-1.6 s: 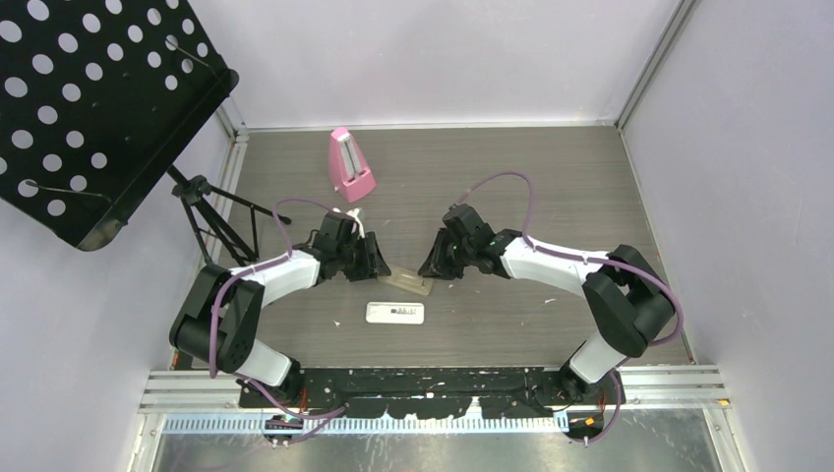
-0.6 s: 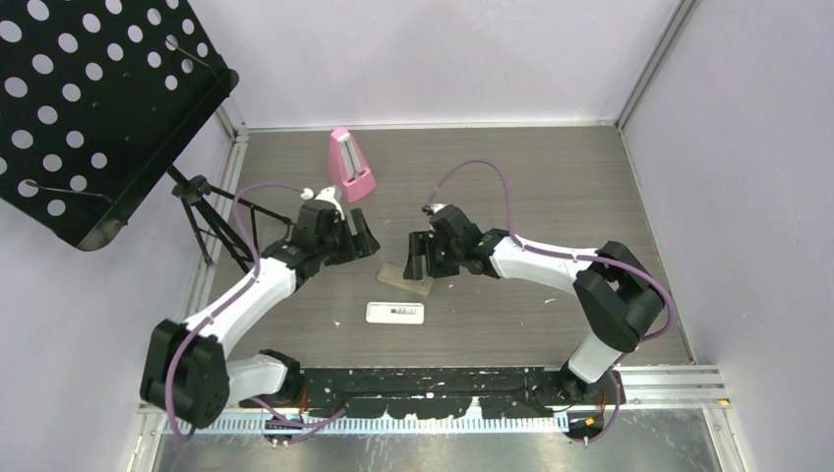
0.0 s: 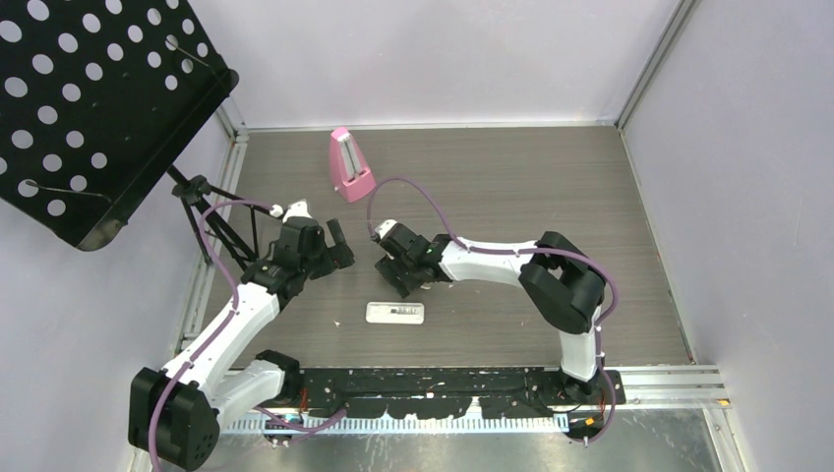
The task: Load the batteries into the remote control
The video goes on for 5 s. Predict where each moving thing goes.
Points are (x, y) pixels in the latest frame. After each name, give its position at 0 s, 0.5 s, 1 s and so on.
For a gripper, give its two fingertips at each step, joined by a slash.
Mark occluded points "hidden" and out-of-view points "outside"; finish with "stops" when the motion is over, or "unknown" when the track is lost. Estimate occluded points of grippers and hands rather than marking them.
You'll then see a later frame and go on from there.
beige remote control: (405, 280) (430, 260) (464, 241) (524, 233) hidden hidden (525, 231) stops
robot's left gripper: (315, 265)/(350, 252) (315, 266)/(351, 254) (315, 265)/(351, 254) (318, 269)/(353, 259) (315, 267)/(352, 258) (308, 263)/(344, 252) (315, 269)/(350, 257) (336, 300)/(364, 287) (357, 313)/(379, 299) (364, 306)/(379, 293) (378, 297)/(381, 294)
robot's right gripper: (401, 288)/(421, 270) (404, 283)/(419, 270) (465, 227)/(485, 225) (517, 234)/(536, 238) (499, 228)/(533, 234) (410, 308)/(432, 284) (400, 324)/(413, 298) (403, 320)/(409, 301) (399, 314)/(405, 295) stops

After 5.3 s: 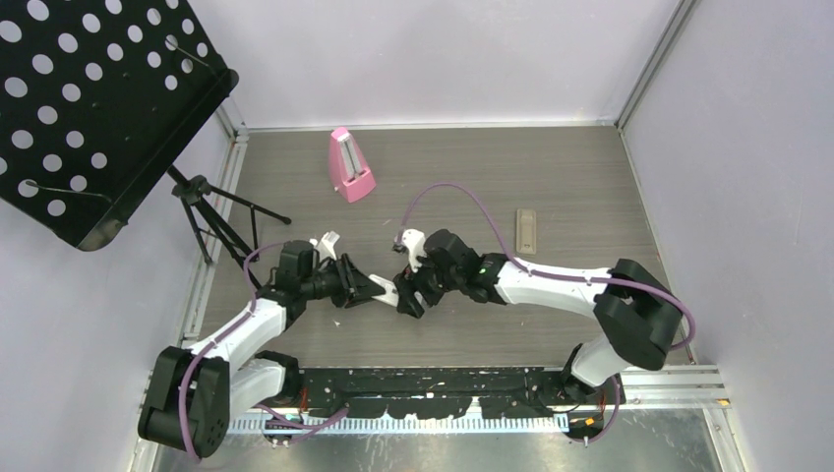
white battery cover: hidden (400, 301) (398, 301) (397, 301) (397, 300) (396, 298) (394, 296) (394, 293) (397, 288) (403, 279) (407, 274)
robot's left gripper: (379, 294)/(383, 290) (375, 298)/(379, 294) (373, 299)/(377, 296) (373, 298)/(377, 294) (373, 297)/(377, 294) (373, 297)/(377, 294) (372, 293)/(376, 290) (370, 289)/(374, 286) (370, 292)/(375, 289) (352, 288)/(358, 285) (377, 284)/(381, 283)
robot's right gripper: (400, 307)/(416, 287) (409, 288)/(419, 291) (403, 293)/(411, 297) (399, 294)/(408, 298) (400, 297)/(411, 301) (398, 296)/(409, 300) (394, 290)/(404, 295) (395, 287)/(403, 290) (404, 281)/(411, 284) (432, 274)/(448, 280) (400, 299)/(420, 286)

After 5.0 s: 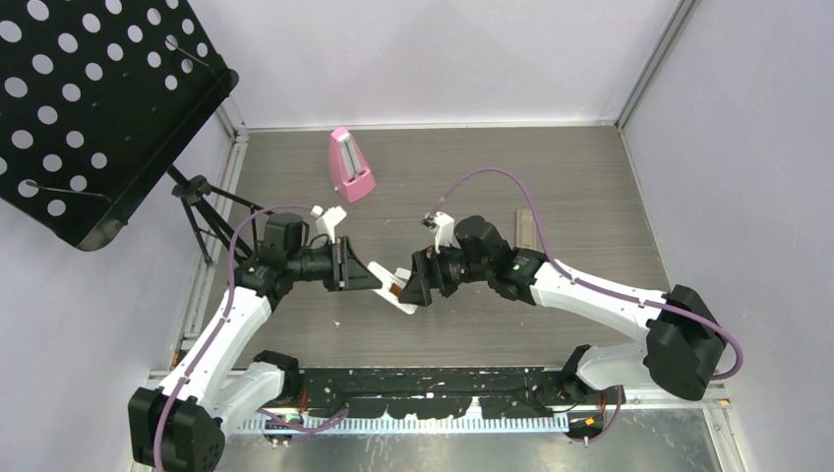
white remote control: (392, 288) (392, 299) (388, 290) (384, 276) (385, 272) (387, 273) (385, 274) (379, 280) stops
robot's left gripper: (377, 284)/(381, 283) (383, 294)/(386, 296) (390, 281)/(394, 283) (389, 269)/(394, 269) (389, 258)/(393, 256) (392, 253)/(393, 252) (390, 255)/(392, 255) (384, 262)/(388, 263) stops
robot's right gripper: (400, 299)/(420, 286) (406, 327)/(409, 321) (394, 313)/(396, 310) (387, 300)/(389, 297) (388, 293)/(390, 292) (390, 298)/(391, 297) (410, 276)/(419, 271) (453, 265)/(466, 266) (455, 264)/(472, 262) (457, 258)/(473, 255) (458, 253)/(460, 252)

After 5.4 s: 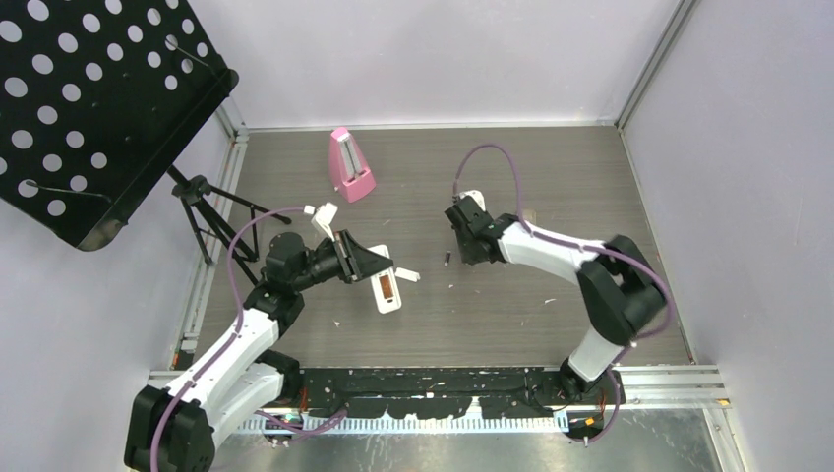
white remote control: (383, 279) (386, 269) (386, 274) (386, 276) (385, 276) (385, 270) (388, 257) (391, 247) (393, 244) stops
small black battery: hidden hidden hidden hidden hidden (390, 275) (392, 262) (395, 253) (397, 250) stops
robot's left gripper: (388, 260)/(391, 260) (387, 251)/(390, 249) (386, 256)/(389, 253) (386, 260)/(388, 255) (386, 259)/(388, 254) (385, 259)/(388, 255) (387, 239)/(389, 235) (388, 230)/(390, 226) (391, 228)/(393, 224) stops
robot's right gripper: (470, 256)/(472, 255) (405, 245)/(407, 244) (388, 259)/(390, 258) (386, 267)/(388, 266) (388, 274)/(395, 269) (389, 283)/(408, 269) (421, 248)/(444, 260) (409, 239)/(422, 266) (391, 234)/(401, 261) (392, 231)/(398, 253) (391, 231)/(397, 252)

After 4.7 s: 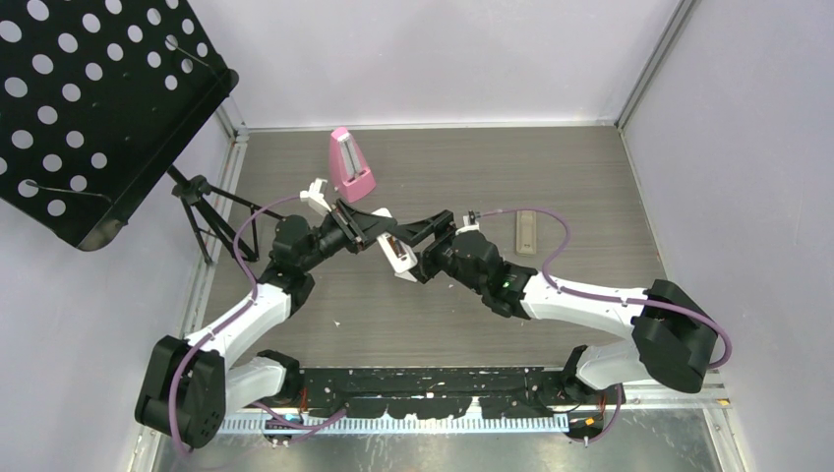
white remote control: (395, 241) (395, 242) (394, 256) (398, 278) (402, 285) (406, 292) (393, 277) (391, 275) (400, 277) (410, 275) (419, 268)
small black battery: (400, 248) (400, 248) (395, 254) hidden hidden (474, 325) hidden hidden hidden hidden hidden
robot's left gripper: (394, 224)/(395, 220) (395, 224)/(396, 221) (391, 240)/(395, 238) (401, 266)/(409, 265) (413, 284)/(421, 286) (404, 278)/(412, 280) (389, 265)/(398, 266) (391, 259)/(400, 260) (396, 262)/(404, 263) (415, 258)/(421, 257) (424, 252)/(429, 250)
robot's right gripper: (390, 228)/(397, 253) (392, 231)/(398, 254) (413, 253)/(424, 260) (410, 281)/(422, 282) (448, 300)/(463, 304) (461, 309)/(479, 314) (487, 324)/(509, 328) (497, 329)/(510, 333) (501, 323)/(504, 324) (456, 281)/(459, 281) (426, 265)/(429, 264)

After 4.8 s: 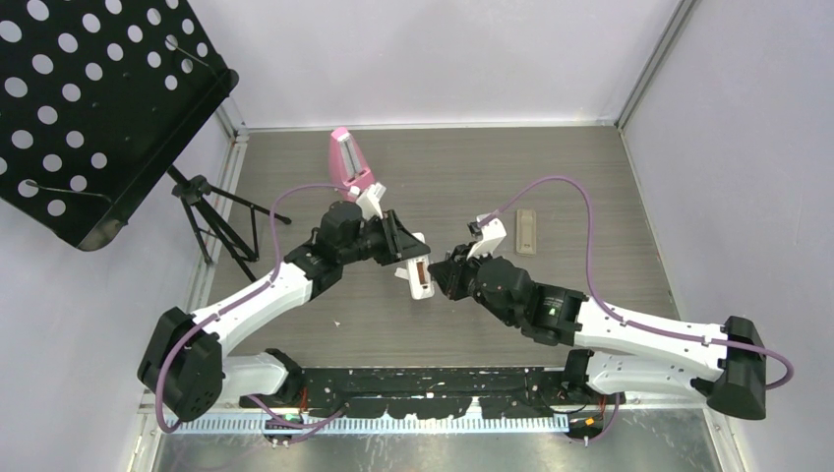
white remote control: (418, 266) (422, 271) (423, 272) (424, 270) (426, 263) (430, 244) (428, 237) (430, 237) stops
small black battery: hidden hidden (426, 278) (427, 277) (429, 269) (433, 249) stops
robot's left gripper: (423, 250)/(428, 248) (427, 257)/(432, 254) (429, 257)/(433, 253) (428, 257)/(433, 253) (430, 247)/(434, 243) (431, 226)/(434, 222) (430, 222)/(433, 217) (432, 222)/(435, 217) (433, 223)/(435, 218) (432, 221)/(434, 216) (432, 228)/(435, 225)
robot's right gripper: (431, 266)/(434, 265) (423, 259)/(426, 257) (424, 270)/(427, 268) (426, 276)/(436, 270) (444, 265)/(466, 273) (446, 251)/(457, 277) (440, 232)/(444, 262) (429, 225)/(430, 253) (430, 229)/(430, 249) (430, 232)/(429, 246) (449, 238)/(454, 258)

